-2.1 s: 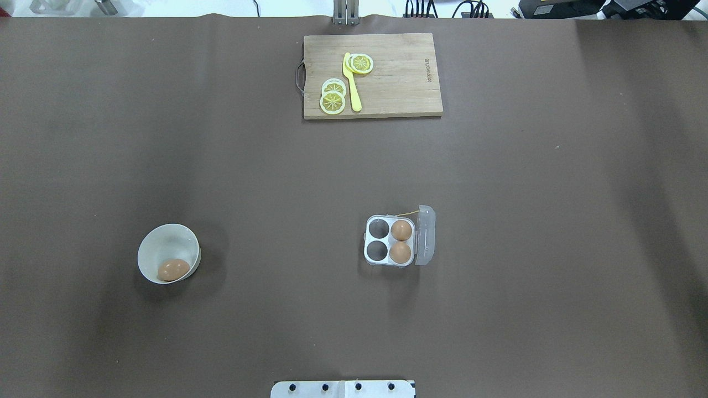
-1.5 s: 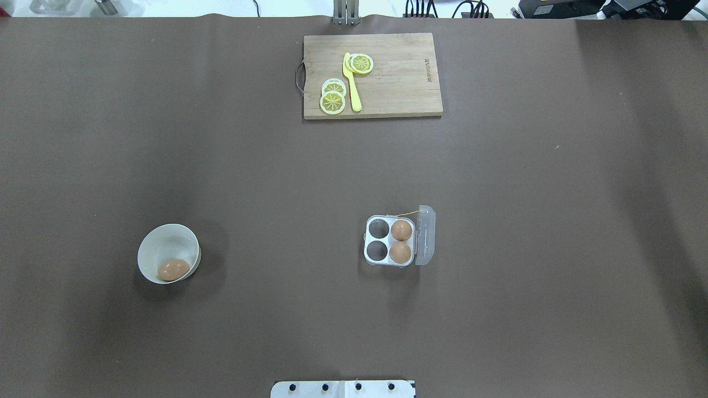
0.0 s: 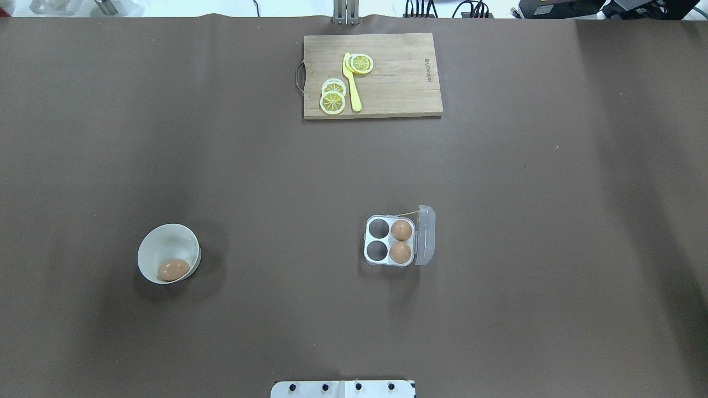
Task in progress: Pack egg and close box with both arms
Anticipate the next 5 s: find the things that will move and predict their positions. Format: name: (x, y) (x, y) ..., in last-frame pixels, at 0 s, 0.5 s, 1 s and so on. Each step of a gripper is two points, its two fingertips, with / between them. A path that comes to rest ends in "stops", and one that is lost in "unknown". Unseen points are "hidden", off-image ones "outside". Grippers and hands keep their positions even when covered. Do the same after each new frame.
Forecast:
robot's left gripper: outside outside outside/(1, 152) (66, 154)/(74, 188) (133, 188)/(139, 225) (166, 211)/(171, 248) (171, 226)/(175, 256) (174, 239)/(176, 268) (177, 248)/(179, 276) (176, 251)/(178, 277) (174, 254)/(176, 277)
robot's right gripper: outside (686, 149)/outside (650, 142)/(689, 135) (636, 142)/(674, 134) (633, 142)/(671, 135) (615, 141)/(649, 137) (605, 141)/(639, 137) stops

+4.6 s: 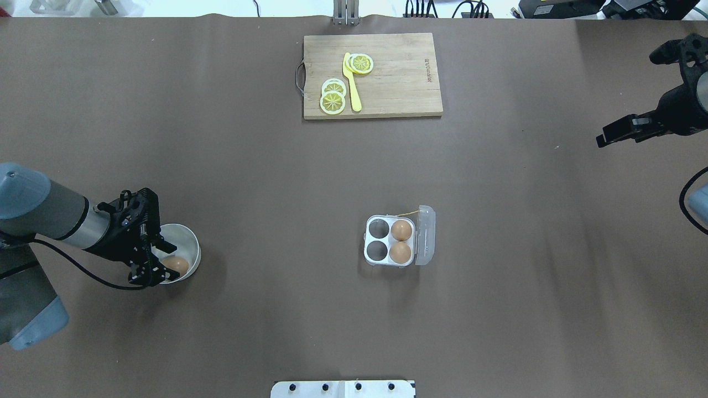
brown egg: (174, 266) (172, 265) (171, 267) (205, 246) (256, 238) (311, 240) (359, 242) (374, 244) (383, 243) stops
robot's left gripper: (176, 252)/(178, 277) (174, 254)/(175, 277) (172, 260)/(173, 280) (201, 242)/(202, 261) (256, 207)/(261, 225) (314, 207)/(321, 224) (358, 239)/(367, 257) (374, 241)/(385, 258) (379, 236)/(390, 253) (383, 238)/(395, 255) (384, 238)/(396, 255)

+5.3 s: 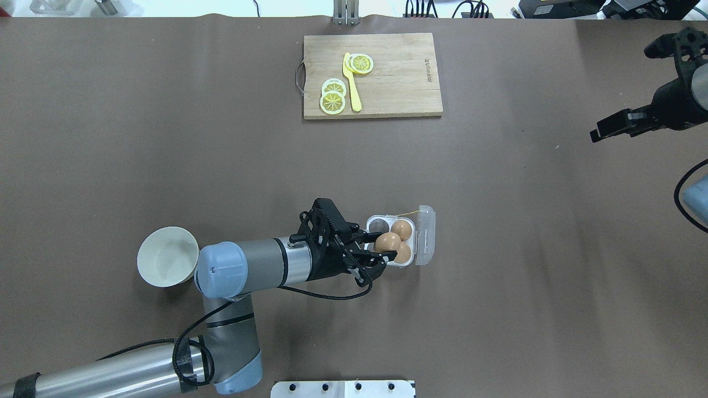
robot's left gripper: (384, 238)/(396, 255) (380, 235)/(396, 258) (381, 232)/(398, 256) (381, 216)/(405, 235) (352, 188)/(384, 202) (261, 135)/(303, 142) (104, 79)/(146, 81) outside/(21, 87) outside outside outside
robot's right gripper: (595, 138)/(631, 133) (593, 136)/(630, 131) (593, 136)/(629, 130) (590, 135)/(627, 130) (573, 139)/(610, 136) (542, 151)/(580, 151) (505, 178)/(542, 181) (478, 219)/(501, 221) (449, 249)/(449, 249) (390, 253)/(390, 253) (382, 222)/(382, 222)

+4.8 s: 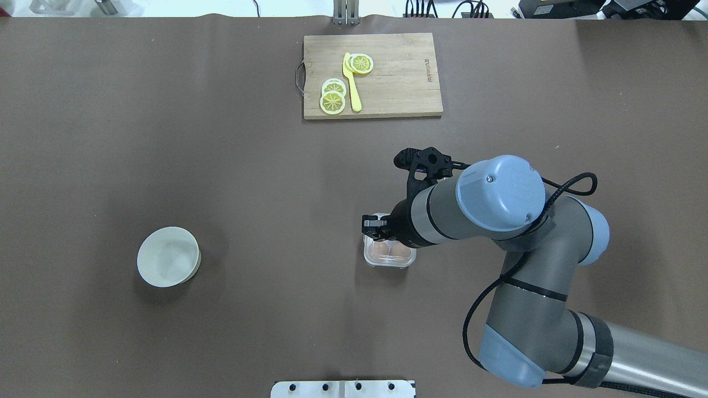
robot's right gripper: (379, 235)/(379, 235) (411, 185)/(411, 186) (473, 123)/(514, 128) (562, 80)/(610, 79) (673, 87)/outside outside outside outside stops

